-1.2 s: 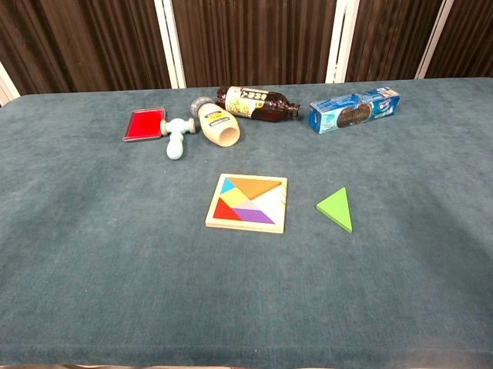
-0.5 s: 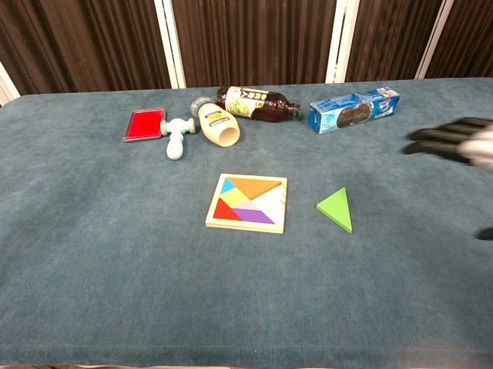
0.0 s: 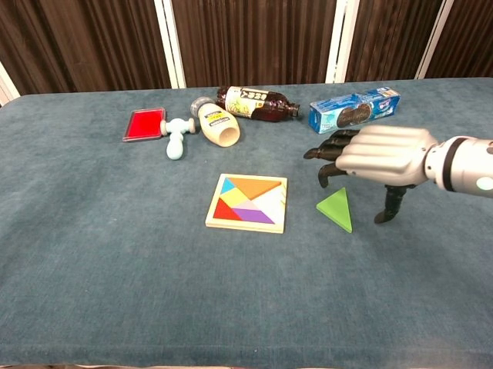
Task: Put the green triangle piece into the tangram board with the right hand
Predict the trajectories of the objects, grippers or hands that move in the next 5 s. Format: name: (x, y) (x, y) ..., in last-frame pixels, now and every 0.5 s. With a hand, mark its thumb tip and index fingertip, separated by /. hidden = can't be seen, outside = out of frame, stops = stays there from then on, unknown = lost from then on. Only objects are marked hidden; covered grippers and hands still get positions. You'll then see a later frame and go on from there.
green triangle piece: (337, 208) (338, 209) (339, 208) (326, 198) (288, 177) (271, 189) (266, 194) (265, 198) stops
silver robot hand: (377, 221)/(324, 185) (358, 221)/(320, 199) (353, 215)/(326, 198) (337, 204)/(315, 187) (299, 183)/(279, 164) (284, 194)/(263, 176) (279, 198)/(258, 181) (276, 204)/(254, 185) (276, 204)/(252, 185) (278, 206)/(249, 185) (285, 219)/(249, 196)

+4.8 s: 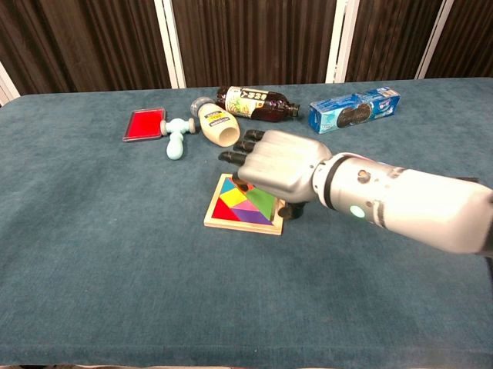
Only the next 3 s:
silver robot hand: (280, 213)/(246, 189) (293, 231)/(254, 210) (301, 230)/(260, 207) (306, 214)/(261, 187) (310, 215)/(265, 187) (323, 204)/(270, 155) outside

